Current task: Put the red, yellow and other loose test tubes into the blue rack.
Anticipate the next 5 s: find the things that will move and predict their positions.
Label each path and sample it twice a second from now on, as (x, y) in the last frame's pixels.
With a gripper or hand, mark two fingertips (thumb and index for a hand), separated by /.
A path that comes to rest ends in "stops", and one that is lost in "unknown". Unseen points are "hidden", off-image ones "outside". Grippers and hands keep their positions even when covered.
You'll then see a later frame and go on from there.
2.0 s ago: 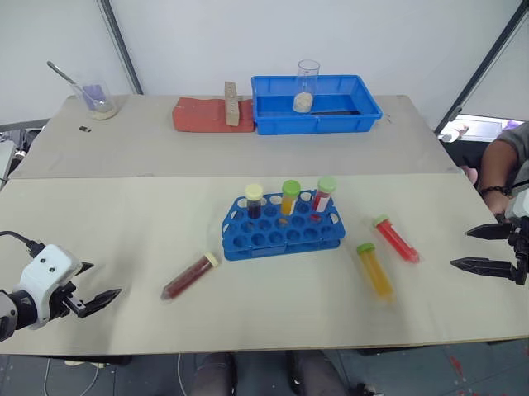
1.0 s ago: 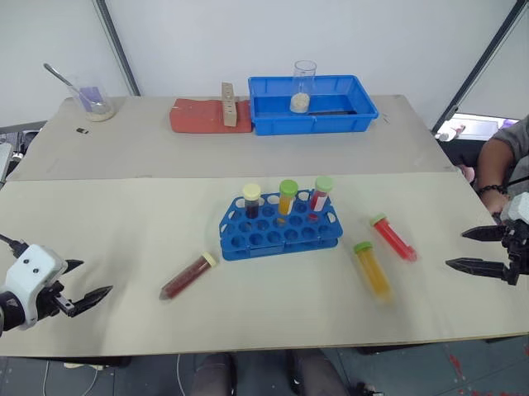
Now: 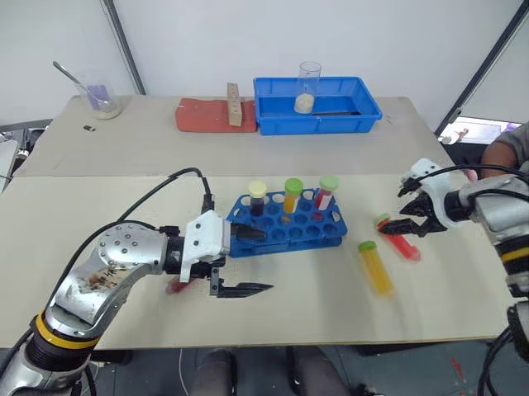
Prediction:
red test tube with green cap: (397, 239) (399, 233) (392, 220) (356, 211) (330, 210) (330, 204) (340, 204) (342, 204) (341, 210) (337, 218) (342, 218)
left gripper: (274, 286)/(268, 235) (288, 293)/(287, 241) (282, 281)/(277, 232) (264, 263)/(257, 219) (271, 261)/(262, 215) (276, 259)/(264, 215) (279, 253)/(264, 211) (281, 251)/(266, 210) (279, 257)/(266, 214) (270, 270)/(259, 226) (267, 301)/(260, 251)
right gripper: (379, 229)/(399, 212) (386, 237)/(399, 225) (379, 223)/(391, 213) (344, 214)/(357, 201) (318, 209)/(332, 197) (317, 201)/(333, 193) (328, 198)/(345, 196) (331, 199)/(349, 198) (334, 210)/(356, 206) (351, 240)/(384, 221) (369, 260)/(400, 248)

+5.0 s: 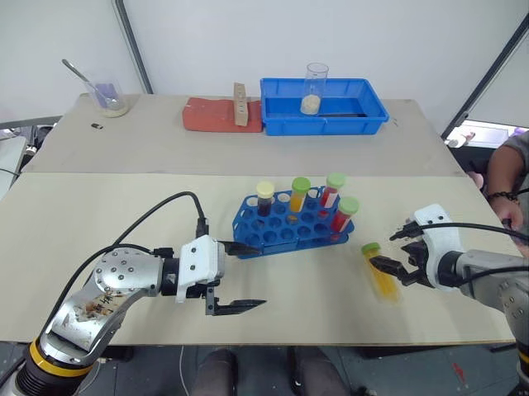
yellow test tube with green cap: (380, 271) (380, 271) (346, 253) (303, 231) (296, 210) (296, 209) (300, 220) (300, 221) (302, 222) (306, 223) (307, 223)
left gripper: (267, 301)/(260, 251) (278, 307)/(273, 257) (264, 289)/(255, 242) (245, 266)/(231, 224) (250, 272)/(241, 227) (252, 271)/(242, 226) (255, 266)/(244, 222) (220, 263)/(208, 226) (205, 265)/(192, 237) (208, 268)/(193, 248) (202, 268)/(192, 253)
right gripper: (369, 260)/(400, 248) (362, 262)/(383, 255) (331, 245)/(349, 237) (290, 224)/(309, 215) (283, 200)/(304, 195) (285, 199)/(305, 195) (284, 210)/(309, 204) (296, 261)/(314, 234) (302, 296)/(309, 253) (300, 306)/(301, 258) (300, 307)/(300, 258)
human hand: (503, 223)/(515, 231) (500, 221)/(513, 229) (499, 221)/(512, 229) (497, 220)/(511, 229) (489, 215)/(503, 224) (492, 217)/(506, 225) (492, 217)/(505, 225) (491, 216)/(504, 225) (493, 218)/(506, 227) (498, 221)/(510, 230) (498, 221)/(511, 230)

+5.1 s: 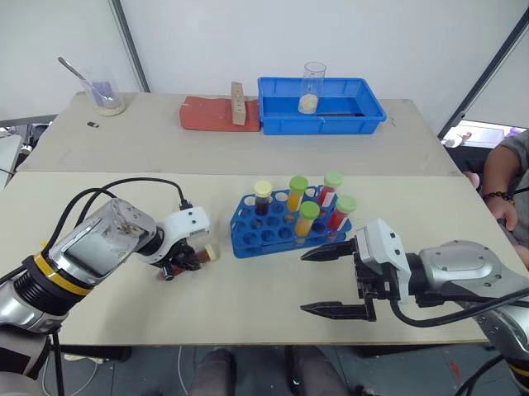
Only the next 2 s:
dark brown test tube with cream cap: (188, 263) (227, 233) (271, 206) (283, 213) (282, 214)
left gripper: (200, 267)/(192, 254) (241, 236)/(234, 222) (287, 206)/(279, 192) (297, 212)/(283, 199) (295, 212)/(281, 200)
right gripper: (300, 307)/(300, 258) (308, 289)/(316, 243) (316, 274)/(331, 232) (323, 277)/(340, 238) (325, 276)/(342, 239)

